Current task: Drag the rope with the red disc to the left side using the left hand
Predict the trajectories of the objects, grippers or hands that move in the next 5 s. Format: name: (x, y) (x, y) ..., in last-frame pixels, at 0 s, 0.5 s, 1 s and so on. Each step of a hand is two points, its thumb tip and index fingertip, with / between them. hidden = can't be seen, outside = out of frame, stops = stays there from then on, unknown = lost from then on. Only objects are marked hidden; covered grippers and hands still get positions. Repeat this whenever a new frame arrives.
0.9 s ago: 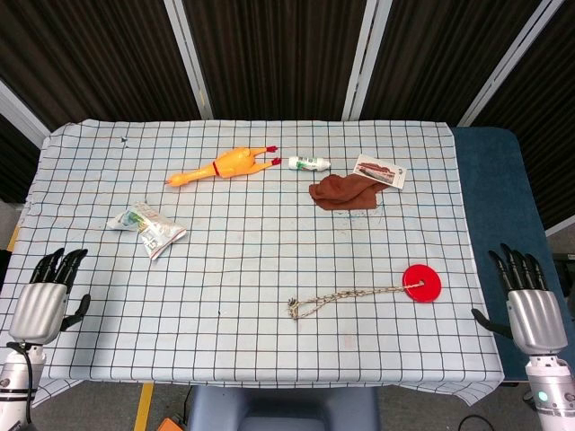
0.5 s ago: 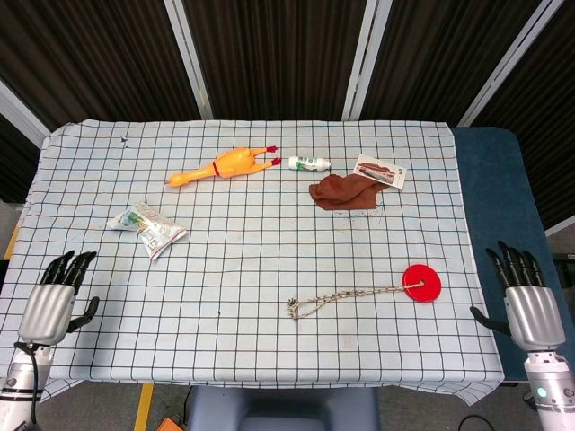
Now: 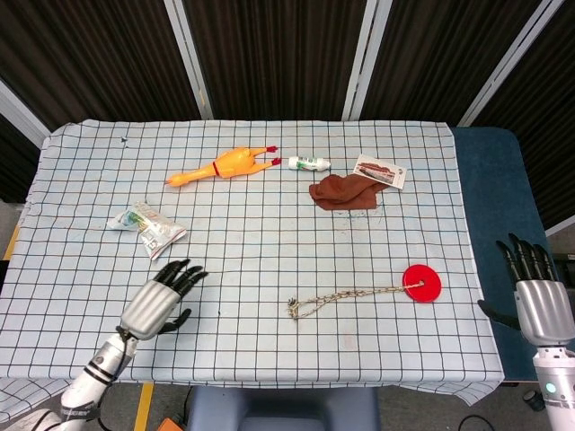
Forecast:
red disc: (421, 283) (421, 283) (421, 283) (421, 283) (421, 283) (421, 283) (420, 284) (419, 284) (395, 286) (303, 288) (197, 281)
beige braided rope: (340, 298) (340, 298) (340, 298) (340, 298) (340, 298) (340, 299) (341, 302) (340, 303) (314, 293) (219, 275) (107, 263)
left robot hand: (189, 310)/(208, 273) (263, 325)/(287, 297) (283, 320)/(303, 293) (298, 318)/(312, 292) (305, 318)/(309, 292) (303, 315)/(305, 295) (299, 313)/(303, 300) (295, 310)/(299, 301) (266, 295)/(269, 285) (167, 267)/(167, 257) (54, 253)/(49, 245)
right robot hand: (479, 302)/(497, 242) (501, 304)/(526, 244) (509, 308)/(535, 249) (512, 310)/(540, 251) (512, 310)/(540, 252) (515, 311)/(544, 253) (517, 311)/(547, 253) (518, 310)/(547, 253) (514, 308)/(544, 251) (509, 304)/(538, 247) (510, 304)/(540, 245)

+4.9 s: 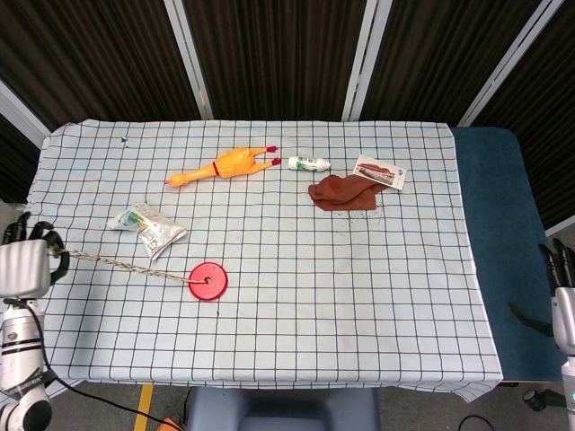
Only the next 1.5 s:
red disc: (208, 281) (154, 279) (137, 279) (137, 279)
beige braided rope: (119, 264) (63, 257) (66, 251) (107, 265)
left robot hand: (66, 254)/(61, 247) (5, 248)/(3, 240) (32, 232)/(26, 226) (107, 268)/(111, 234)

